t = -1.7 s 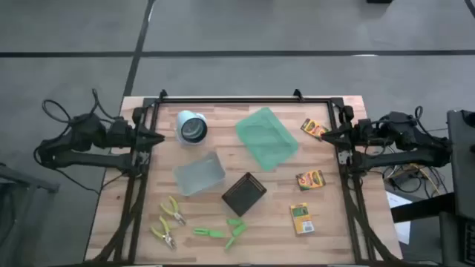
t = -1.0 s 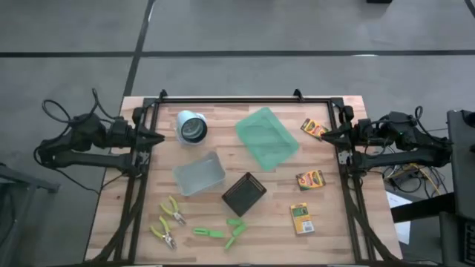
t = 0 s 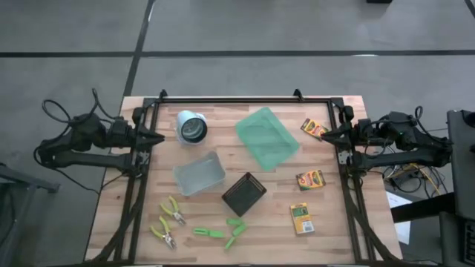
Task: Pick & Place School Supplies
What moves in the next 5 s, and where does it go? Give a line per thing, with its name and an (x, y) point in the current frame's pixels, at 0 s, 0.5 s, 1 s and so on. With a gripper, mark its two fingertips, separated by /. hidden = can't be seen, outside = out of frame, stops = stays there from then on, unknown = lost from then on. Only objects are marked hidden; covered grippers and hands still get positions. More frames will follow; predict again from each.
robot's left gripper: (176, 141)/(176, 143) (176, 141)/(176, 143) (176, 141)/(176, 143) (176, 141)/(176, 143) (177, 143)/(176, 145) (177, 126)/(178, 128) (172, 133)/(173, 135) (158, 156)/(163, 157) (162, 172)/(167, 173) (159, 185)/(165, 184) (169, 199)/(174, 197)

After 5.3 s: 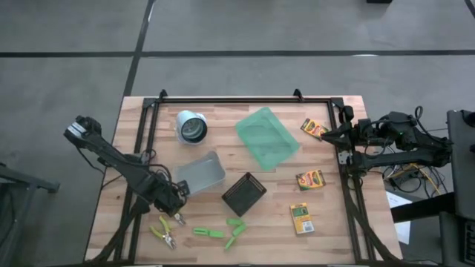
yellow-green handled pliers: (174, 211) (174, 211) (174, 211) (174, 211) (174, 211) hidden hidden hidden hidden hidden (164, 197)

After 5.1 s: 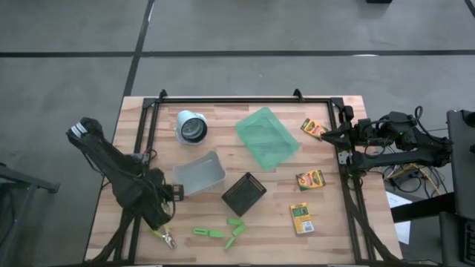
yellow-green handled pliers: (164, 197) (177, 174) (190, 169) (197, 174) (203, 177) (204, 179) stops
robot's left gripper: (170, 189)/(173, 189) (185, 163)/(188, 164) (200, 160)/(201, 162) (203, 167)/(204, 169) (206, 172)/(208, 175) (206, 175)/(208, 177) (206, 175)/(208, 178) (204, 170)/(208, 174) (193, 174)/(198, 176) (168, 191)/(175, 190) (155, 214)/(162, 212)

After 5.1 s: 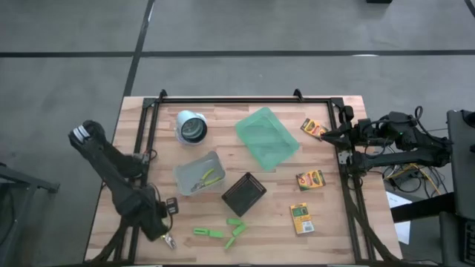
yellow-green handled pliers: (164, 233) (164, 233) (164, 233) hidden hidden hidden hidden (168, 204) (182, 181) (192, 172) (199, 172)
robot's left gripper: (154, 216)/(161, 214) (157, 221)/(163, 220) (158, 222)/(165, 221) (162, 225)/(168, 224) (164, 225)/(168, 225) (164, 225)/(167, 225) (166, 219)/(169, 219) (179, 199)/(181, 199) (192, 174)/(194, 176) (196, 165)/(198, 167) (202, 171)/(204, 173)

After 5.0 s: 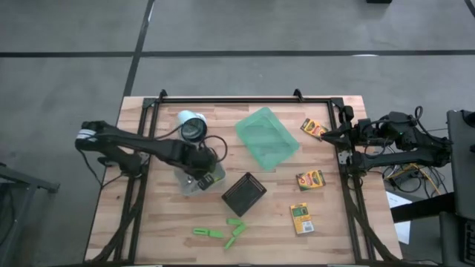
robot's left gripper: (202, 171)/(204, 173) (205, 177)/(207, 179) (206, 176)/(209, 180) (209, 169)/(212, 173) (215, 168)/(218, 174) (206, 196)/(207, 204) (201, 218)/(199, 226) (198, 219)/(196, 229) (201, 225)/(199, 236) stops

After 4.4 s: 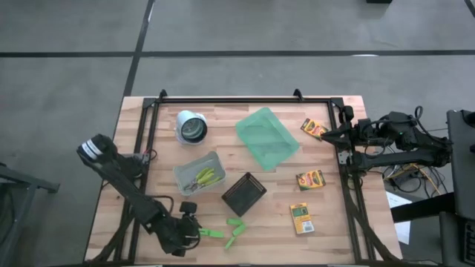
green clothespin: (201, 231) (201, 231) (201, 231) (202, 231) (203, 231) (206, 227) (211, 223) (226, 209) (238, 194) (241, 191) (242, 192)
robot's left gripper: (201, 228)/(199, 239) (198, 226)/(196, 236) (198, 226)/(196, 235) (197, 227)/(197, 232) (197, 228)/(197, 233) (195, 225)/(195, 230) (204, 221)/(204, 227) (221, 206)/(223, 211) (234, 192)/(236, 196) stops

